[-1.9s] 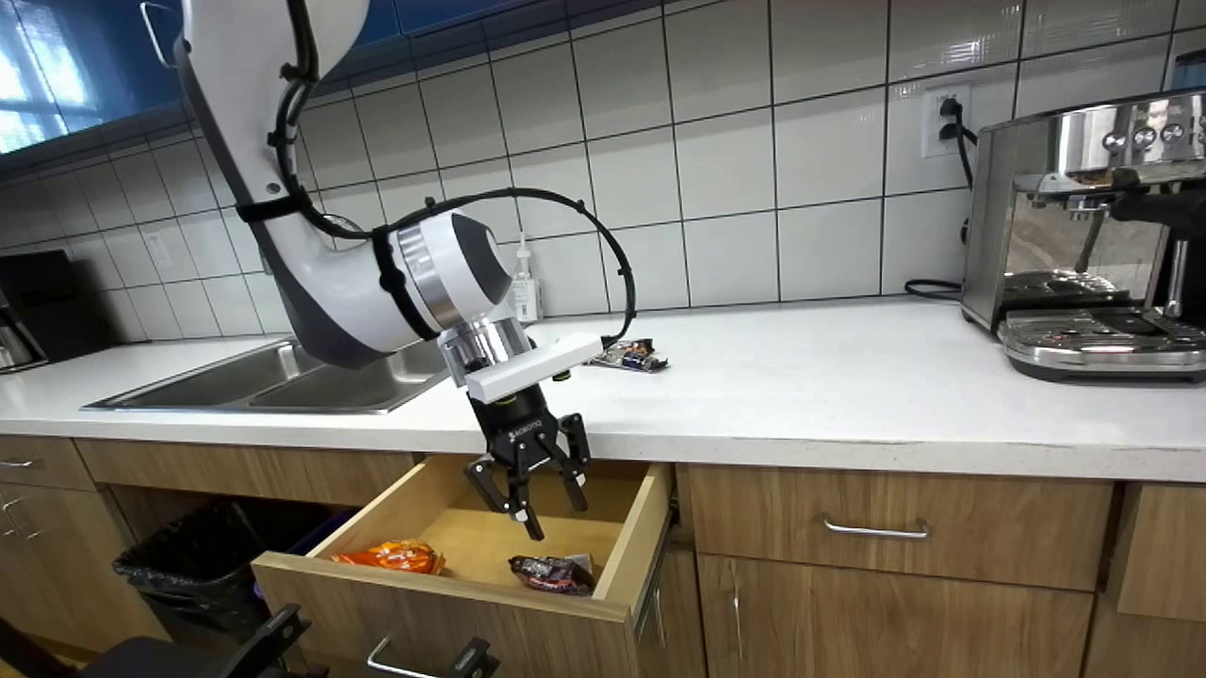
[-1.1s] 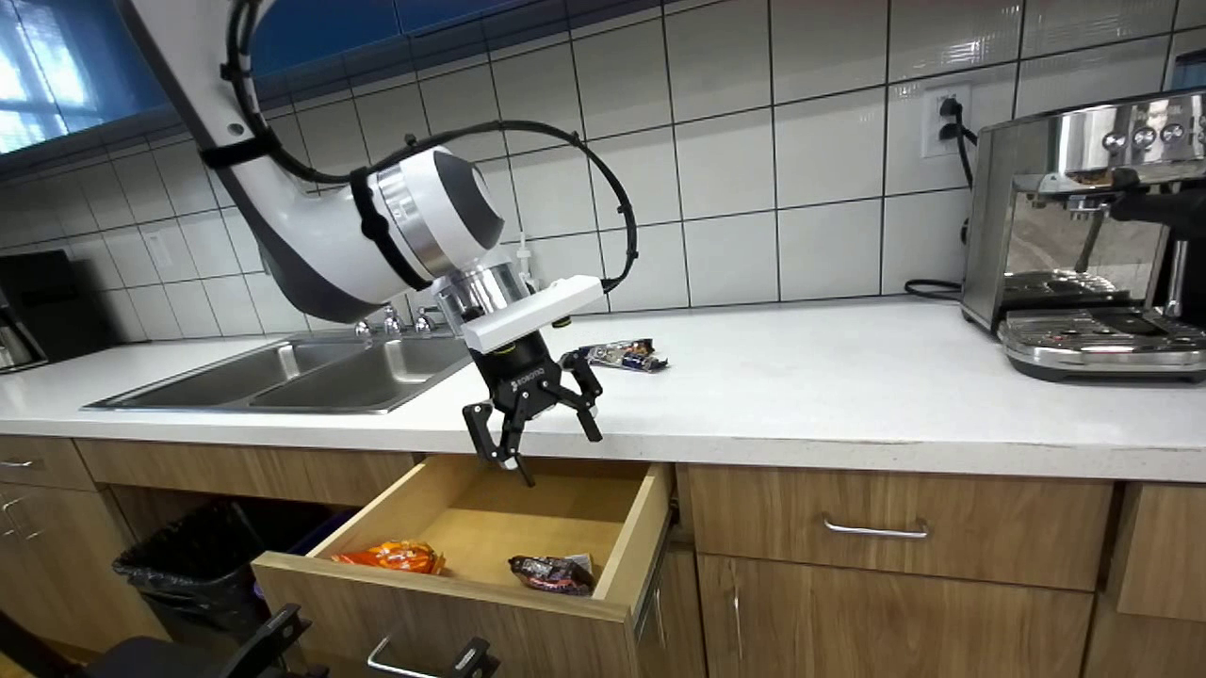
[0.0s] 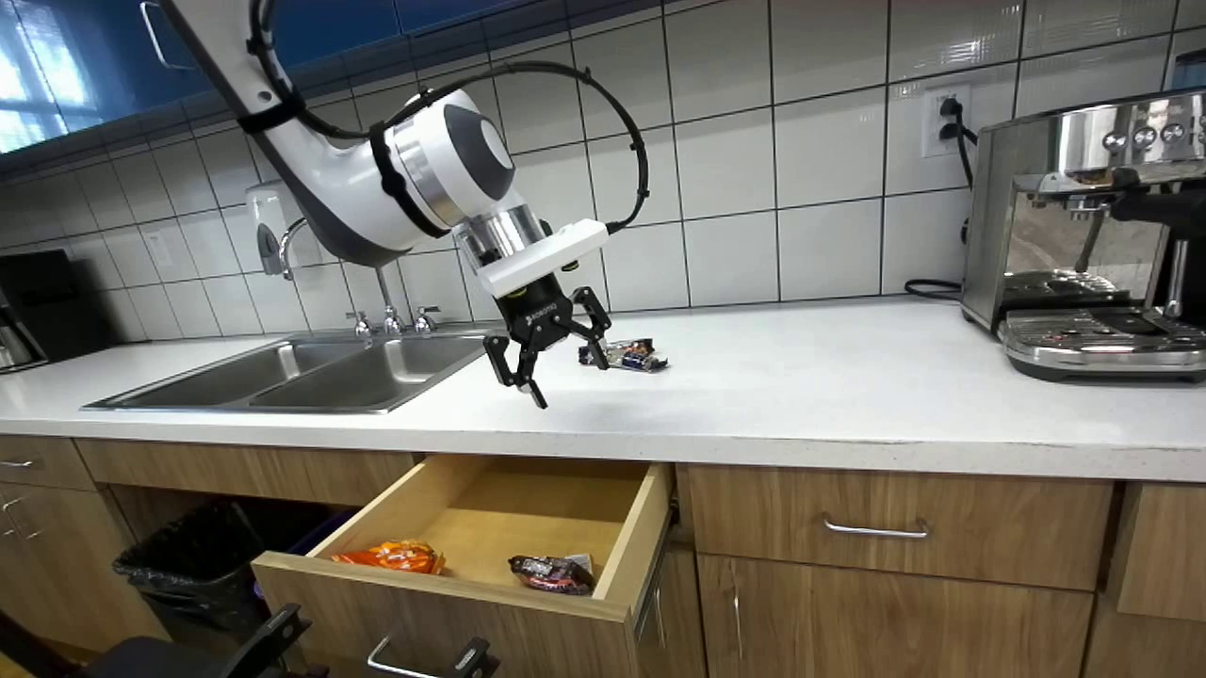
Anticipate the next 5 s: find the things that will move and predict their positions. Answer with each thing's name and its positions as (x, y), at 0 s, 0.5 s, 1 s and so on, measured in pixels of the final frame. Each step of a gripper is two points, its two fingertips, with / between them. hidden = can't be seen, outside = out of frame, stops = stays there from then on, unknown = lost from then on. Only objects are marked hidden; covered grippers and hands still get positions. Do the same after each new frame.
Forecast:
gripper: (601, 370)/(546, 406) (610, 347)/(562, 381) (622, 335)/(579, 365) (635, 331)/(595, 358) (640, 336)/(602, 360) (645, 341)/(609, 362) (647, 345)/(612, 364) (649, 347)/(614, 365) (650, 349)/(615, 366) (646, 356)/(620, 370) (637, 362)/(626, 367)

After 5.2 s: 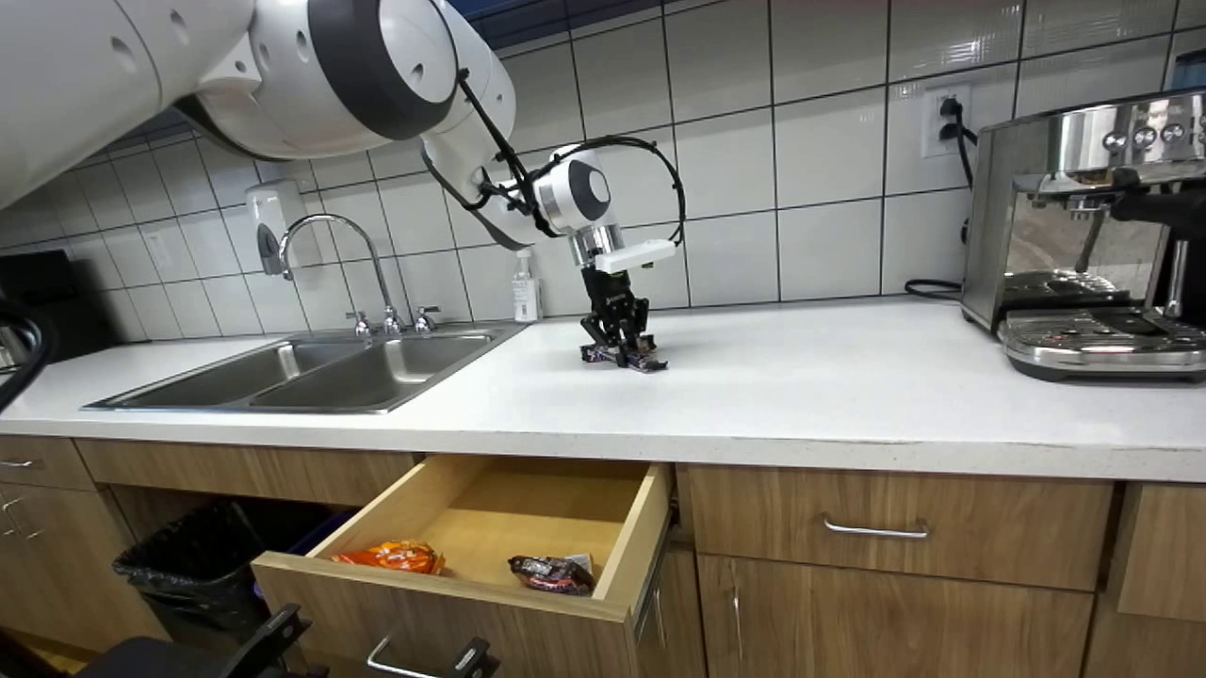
black wrapped snack bar: (624, 358) (620, 355) (614, 353) (597, 357) (580, 363) (566, 368) (548, 375) (531, 387) (521, 398) (517, 416) (517, 436)
gripper: (636, 361)/(626, 366) (635, 351)/(625, 356) (623, 351)/(613, 357) (605, 359)/(594, 365) (588, 366)/(577, 373) (573, 371)/(562, 379) (557, 377)/(546, 386) (538, 390)/(525, 399) (525, 401)/(512, 411) (528, 414)/(514, 425) (524, 437)/(508, 449)

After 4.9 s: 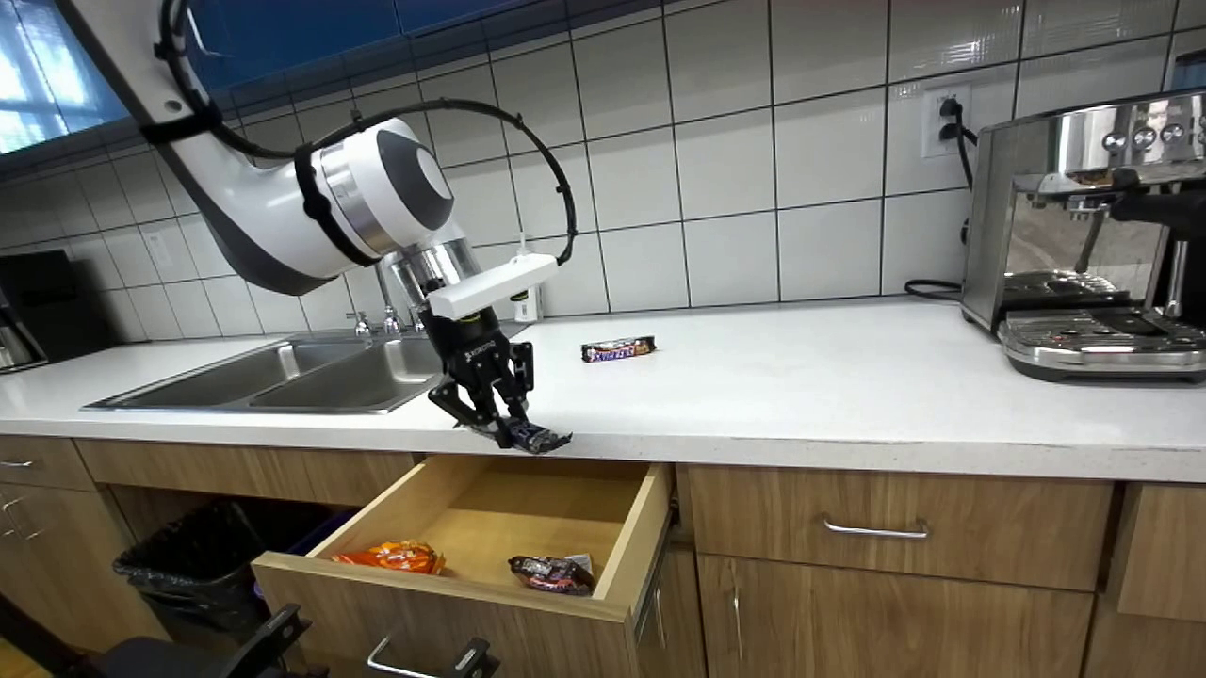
black wrapped snack bar: (516, 433) (519, 451) (525, 467) (530, 480) (543, 497) (577, 531) stops
gripper: (524, 434)/(509, 445) (526, 450)/(511, 462) (535, 467)/(520, 479) (541, 482)/(527, 494) (546, 491)/(532, 503) (557, 477)/(521, 509) (561, 453)/(515, 493) (569, 432)/(525, 472) (579, 410)/(537, 450) (585, 386)/(546, 425) (586, 365)/(547, 402)

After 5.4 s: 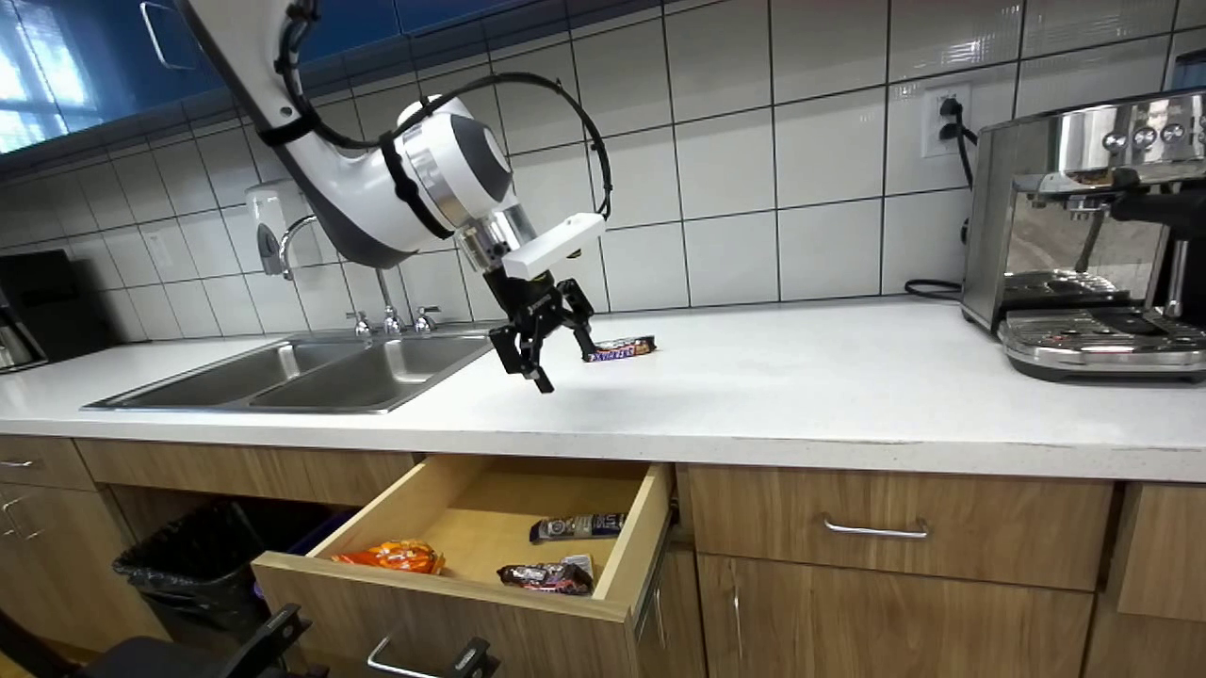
gripper: (588, 355)/(551, 391) (594, 346)/(560, 380) (595, 347)/(561, 381) (586, 343)/(549, 375) (585, 335)/(549, 366) (590, 328)/(557, 359) (593, 325)/(562, 355) (605, 322)/(579, 350) (621, 322)/(599, 349) (627, 326)/(608, 351) (628, 330)/(610, 353)

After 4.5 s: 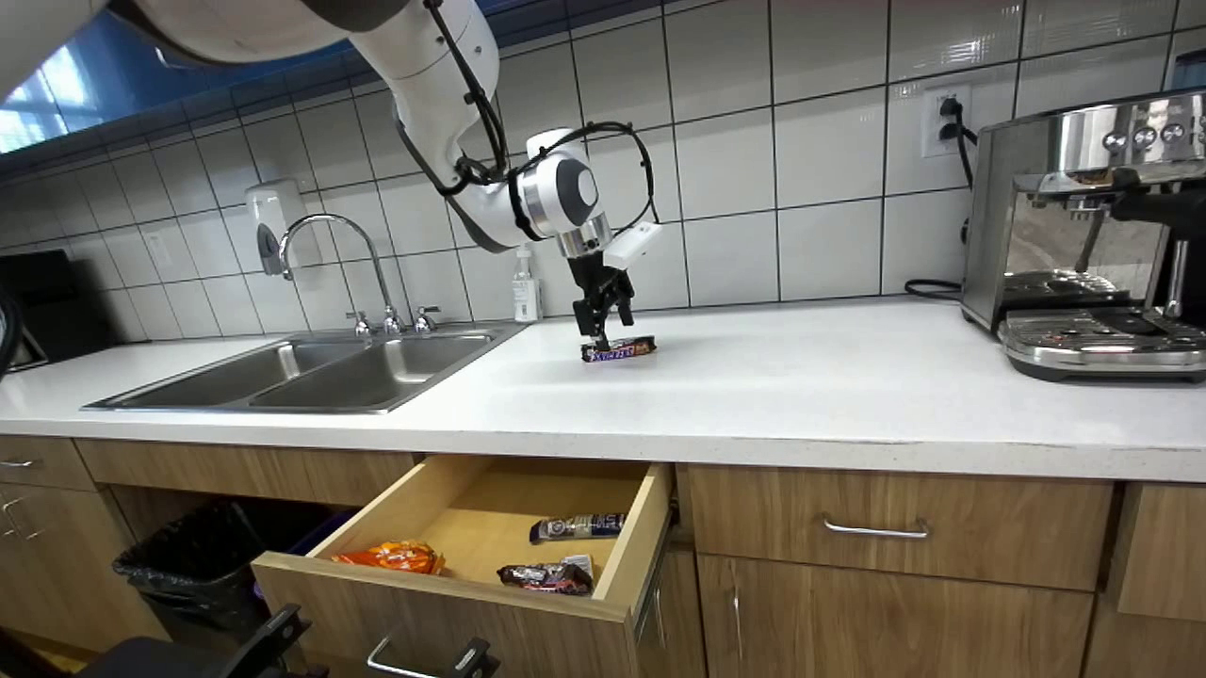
Snickers candy bar: (618, 348) (618, 348) (618, 348) (618, 348) (618, 348) (621, 346) (623, 343) (618, 337) (609, 331) (600, 330) (590, 330)
gripper: (628, 327)/(608, 351) (628, 330)/(610, 353) (627, 333)/(608, 355) (630, 337)/(611, 358) (631, 341)/(613, 360) (627, 349)/(620, 356) (626, 348)/(622, 352) (622, 341)/(619, 344) (611, 335)/(608, 339) (602, 333)/(599, 337) (592, 332)/(588, 337)

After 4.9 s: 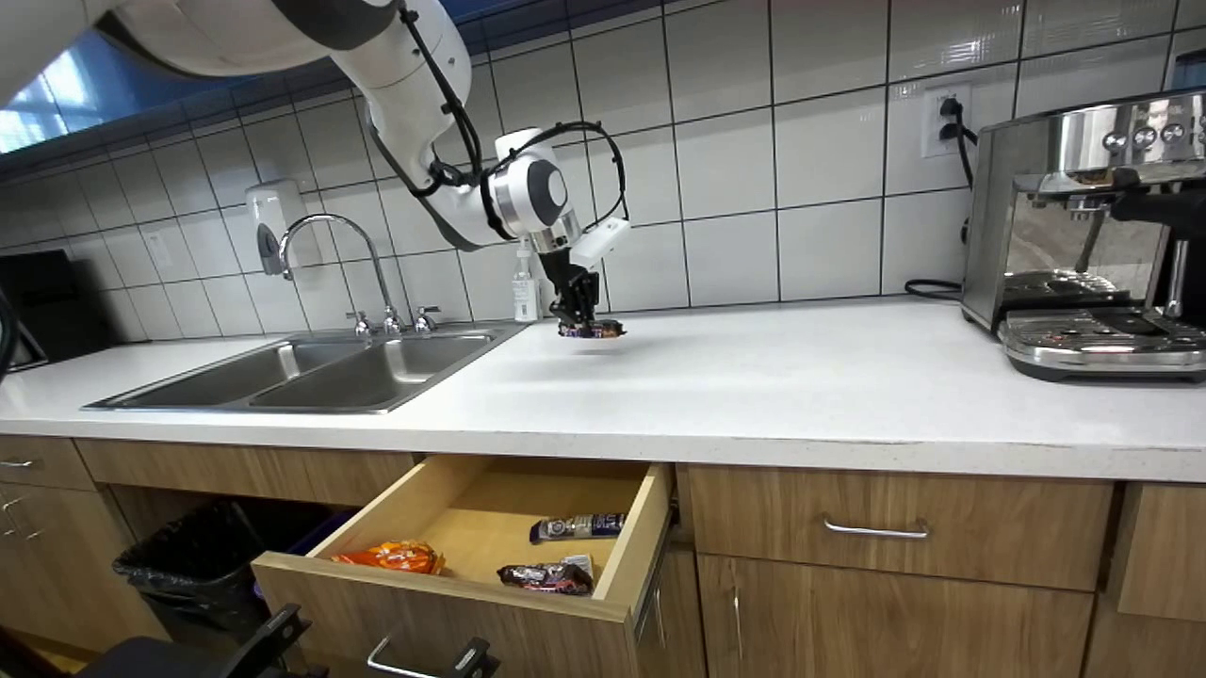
Snickers candy bar: (592, 330) (579, 333) (566, 338) (554, 344) (547, 349) (537, 357) (524, 367) (510, 383) (501, 404) (504, 422) (509, 438)
gripper: (593, 332)/(590, 337) (581, 334)/(577, 339) (567, 340)/(562, 345) (558, 345)/(552, 350) (552, 351)/(545, 356) (542, 358)/(534, 364) (528, 369)/(520, 375) (515, 385)/(506, 391) (505, 403)/(495, 410) (506, 421)/(496, 428) (512, 437)/(501, 445)

